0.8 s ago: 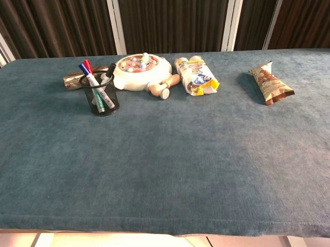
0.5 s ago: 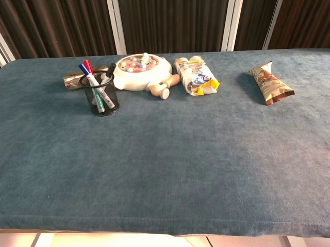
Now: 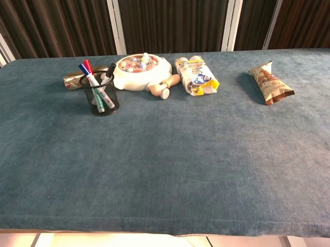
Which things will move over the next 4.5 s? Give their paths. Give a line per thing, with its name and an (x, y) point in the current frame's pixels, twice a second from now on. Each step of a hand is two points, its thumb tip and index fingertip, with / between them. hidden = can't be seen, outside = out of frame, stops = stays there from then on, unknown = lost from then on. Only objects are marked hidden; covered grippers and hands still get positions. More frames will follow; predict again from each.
blue-capped marker: (97, 86) (97, 86) (97, 86) (97, 86) (94, 83) (86, 76) (79, 63) (97, 76) (122, 95) (133, 100)
black mesh pen holder: (101, 94) (101, 94) (101, 94) (101, 94) (99, 92) (91, 87) (86, 85) stops
red-capped marker: (94, 86) (94, 86) (94, 86) (94, 86) (90, 85) (81, 83) (78, 81) stops
black-capped marker: (104, 83) (104, 83) (104, 83) (104, 83) (97, 82) (83, 78) (79, 77) stops
left robot hand: outside outside (82, 69)/(92, 52) (83, 72)/(87, 57) (85, 73)/(87, 60) (84, 69)/(85, 61) (78, 54)/(77, 45) (97, 68)/(95, 59) (125, 91)/(123, 83) (139, 97)/(137, 90)

